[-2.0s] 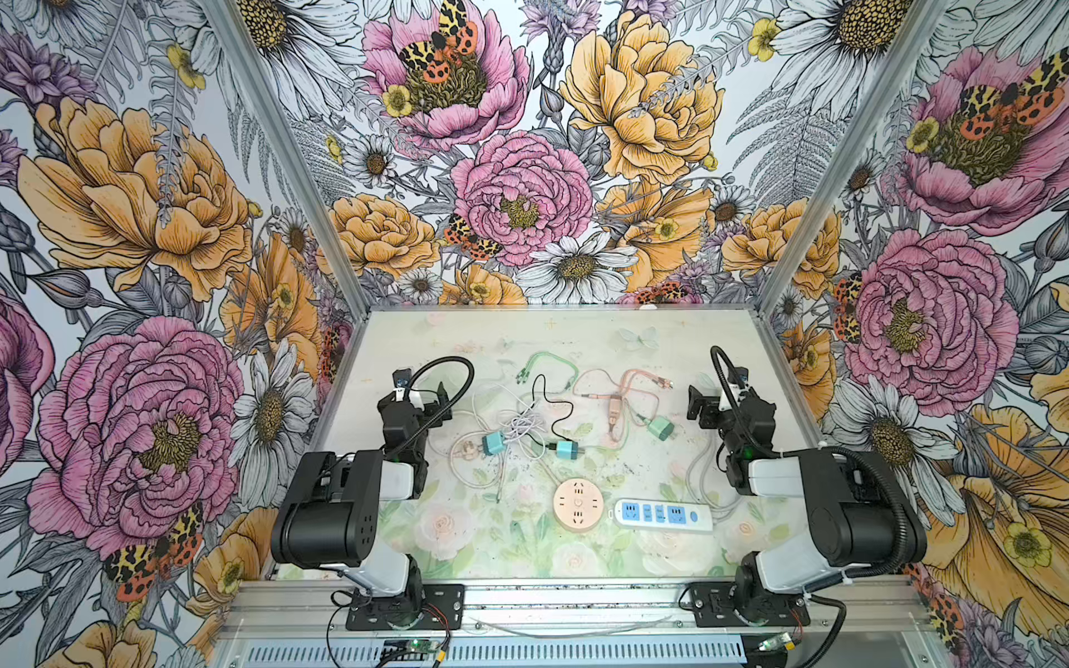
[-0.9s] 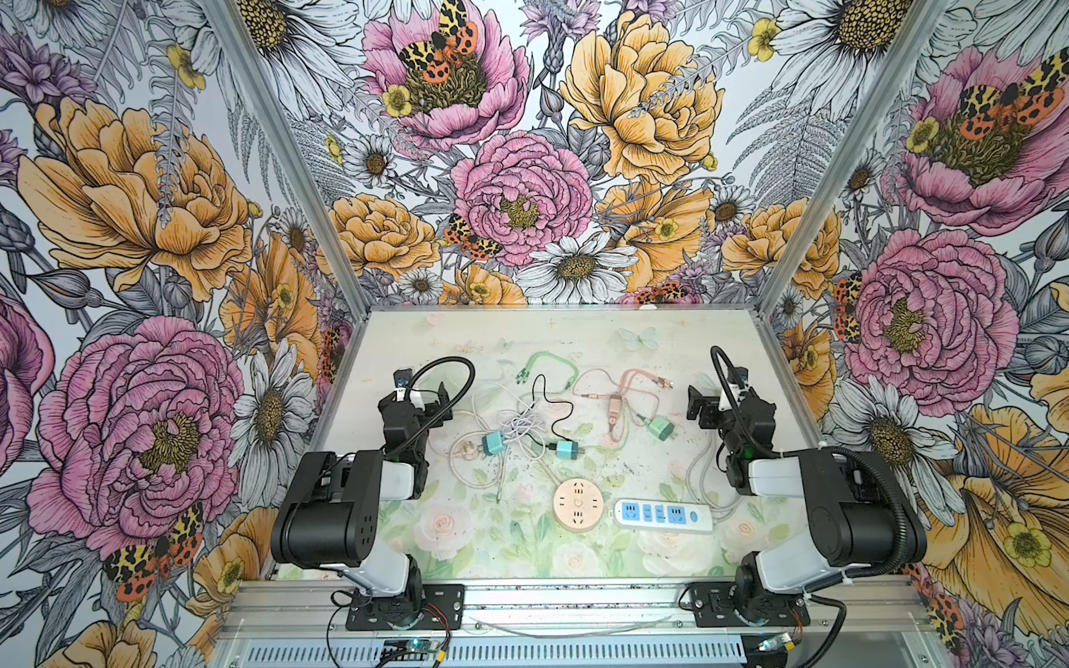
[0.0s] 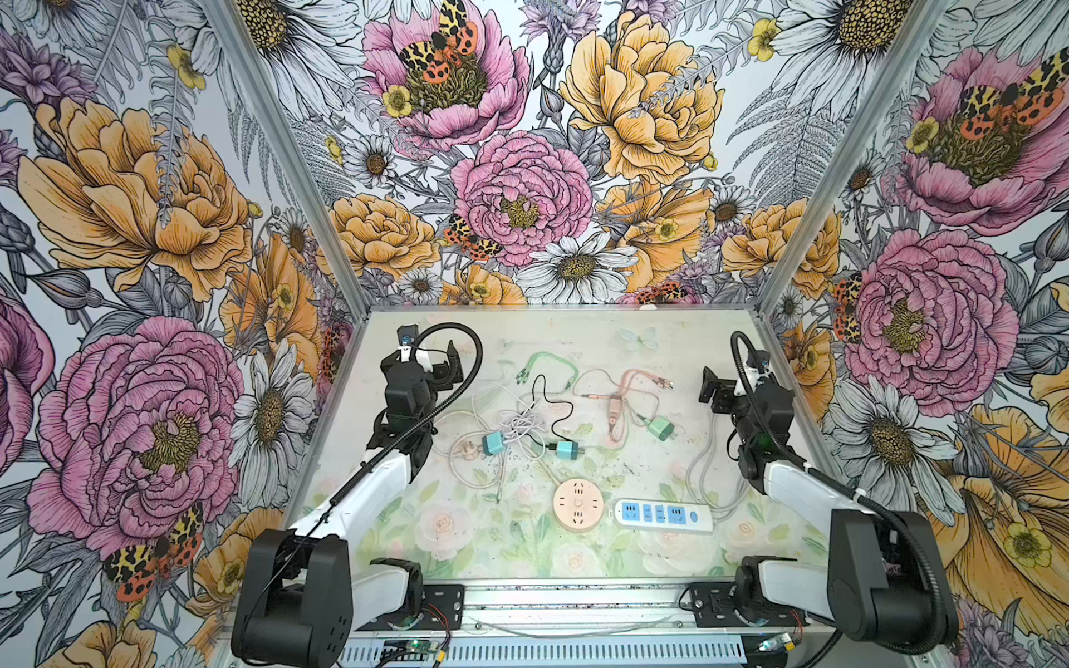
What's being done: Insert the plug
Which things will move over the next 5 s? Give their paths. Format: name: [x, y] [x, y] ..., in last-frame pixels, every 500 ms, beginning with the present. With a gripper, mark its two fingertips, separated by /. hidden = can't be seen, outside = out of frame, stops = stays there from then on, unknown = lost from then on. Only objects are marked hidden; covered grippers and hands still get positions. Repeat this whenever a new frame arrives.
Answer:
teal charger with white cable: [493, 443] [493, 443] hidden hidden hidden [493, 443] [493, 444] hidden [496, 419] stops
left gripper: [424, 347]/[454, 344] [468, 384]/[493, 381] [485, 434]/[510, 434] [486, 447]/[511, 447] [481, 444]/[505, 443] [483, 443]/[503, 438] [487, 447]/[506, 441] [493, 444]/[508, 439] [493, 424]/[501, 414] stops
right gripper: [705, 369]/[732, 376] [701, 352]/[719, 362] [670, 365]/[678, 387] [656, 374]/[664, 397] [652, 377]/[660, 401] [648, 377]/[658, 402] [645, 381]/[655, 404] [631, 386]/[643, 411] [578, 404]/[598, 433] [528, 448]/[555, 476] [509, 441]/[534, 473]

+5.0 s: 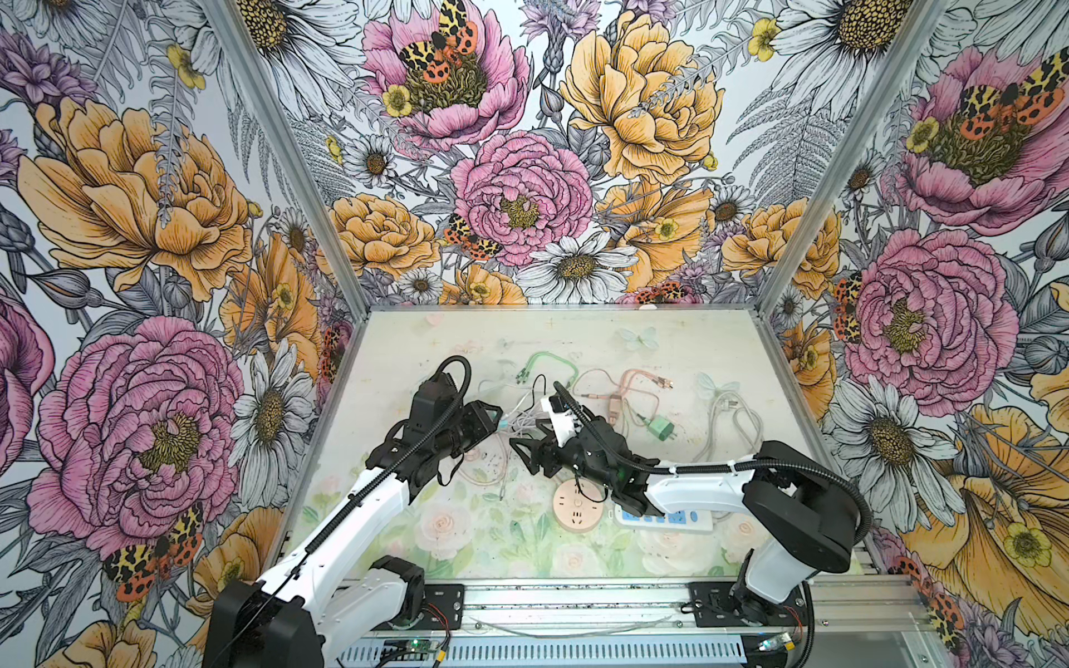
teal charger with white cable: [503, 423] [508, 426] [511, 425] [514, 424] [516, 423] [516, 426] [524, 433] [534, 442] [546, 449] [563, 454] hidden
left gripper: [496, 426]/[503, 414] [502, 428]/[508, 414] [506, 428]/[514, 414] [508, 428]/[517, 414] [509, 428]/[518, 413] [507, 432]/[518, 414] [495, 434]/[506, 413] [480, 434]/[491, 412] [469, 434]/[479, 411] [468, 434]/[478, 411] [485, 444]/[493, 423]
right gripper: [509, 441]/[534, 473] [495, 439]/[516, 469] [503, 434]/[517, 454] [508, 431]/[519, 443] [510, 428]/[521, 433] [511, 429]/[521, 432] [519, 437]/[529, 436] [529, 448]/[540, 441] [541, 458]/[553, 446] [557, 464]/[570, 454] [562, 484]/[576, 476]

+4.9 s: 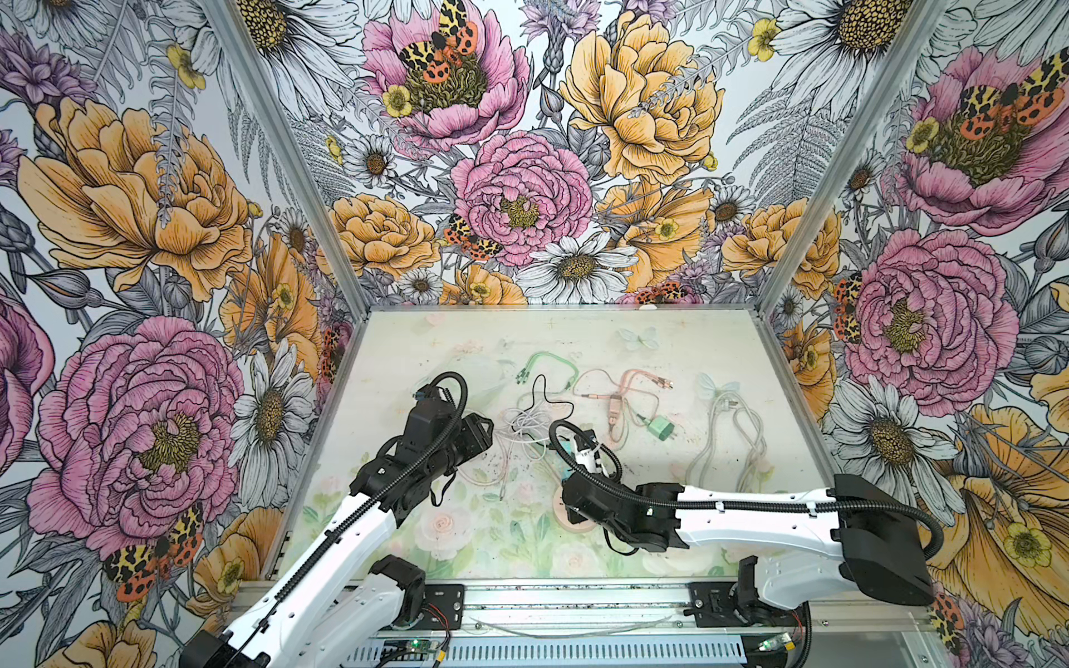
right gripper: [563, 483]/[576, 474] [558, 496]/[573, 489] [558, 499]/[573, 493] [556, 501]/[571, 494] [555, 501]/[571, 494] stops

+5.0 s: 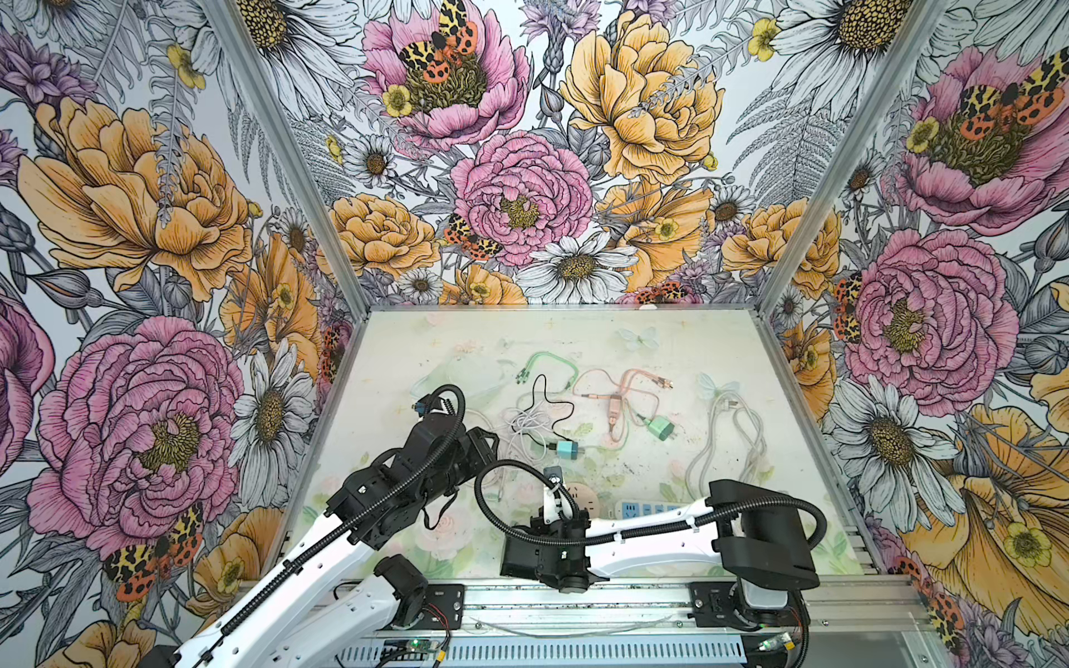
round pink power strip: [573, 503] [573, 503] [560, 501] [545, 497] [534, 493] stops
left gripper: [493, 459]/[499, 436] [489, 456]/[496, 434] [473, 454]/[478, 431] [452, 453]/[450, 428] [448, 450]/[445, 426] [454, 448]/[452, 425] [463, 449]/[460, 426] [478, 448]/[473, 426] [502, 419]/[518, 412] [518, 416]/[540, 415] [524, 422]/[537, 422]
right gripper: [548, 504]/[566, 501] [548, 503]/[566, 499] [535, 501]/[554, 497] [520, 499]/[539, 494] [509, 493]/[527, 488] [502, 491]/[524, 484] [528, 480]/[552, 476] [596, 444]/[611, 456] [603, 425]/[611, 442] [614, 415]/[621, 434] [622, 418]/[629, 438]

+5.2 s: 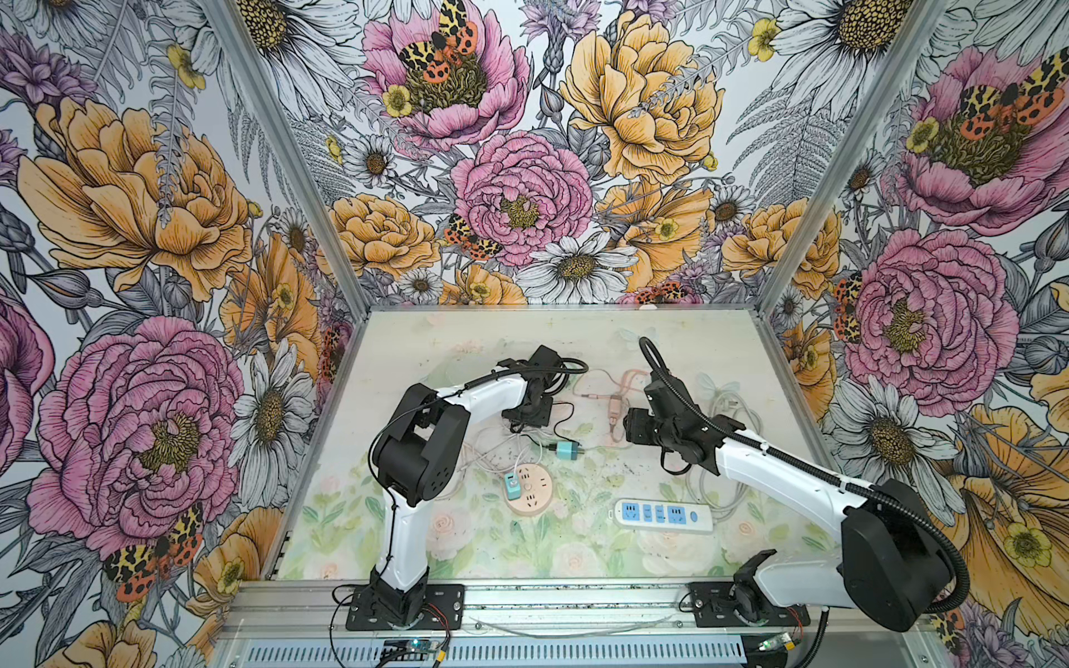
white cable bundle: [529, 426] [494, 395] [465, 375] [458, 357] [468, 365] [482, 384] stops
left gripper: [526, 424]/[536, 424] [495, 390]/[503, 390] [464, 369]/[472, 369] [460, 347]/[468, 347] [468, 355]/[477, 355] [479, 379]/[489, 379] [476, 383]/[493, 383] [480, 384]/[501, 383] [485, 411]/[507, 408] [470, 420]/[488, 409] [466, 421]/[480, 402]
right gripper: [625, 419]/[631, 439] [626, 421]/[633, 441] [626, 421]/[633, 441] [627, 423]/[633, 443] [629, 427]/[635, 447] [628, 429]/[635, 449] [627, 428]/[634, 449] [625, 427]/[632, 449] [612, 428]/[620, 449] [585, 433]/[587, 455] [569, 439]/[566, 460]

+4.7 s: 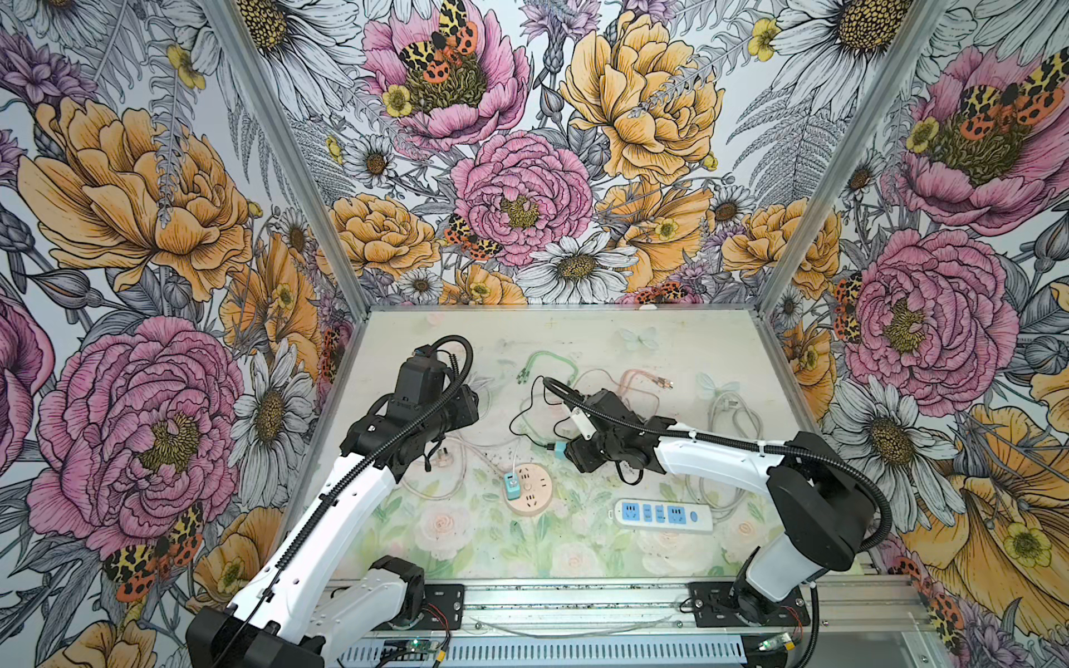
teal charger with black cable: [566, 449] [566, 449] [562, 447] [563, 438] [566, 426] [570, 419] [578, 412] [582, 401] [585, 394] stops
left gripper: [463, 421]/[478, 404] [469, 421]/[483, 401] [472, 421]/[485, 401] [490, 432]/[503, 412] [516, 448]/[529, 429] [537, 452]/[551, 434] [552, 422]/[562, 408] [571, 413]/[576, 398] [584, 408]/[585, 392] [595, 403]/[594, 388] [599, 402]/[600, 389]
right gripper: [571, 439]/[568, 461] [568, 439]/[565, 459] [567, 438]/[562, 457] [569, 432]/[563, 449] [574, 424]/[566, 439] [579, 419]/[571, 432] [588, 412]/[578, 425] [590, 403]/[580, 415] [593, 399]/[583, 410] stops

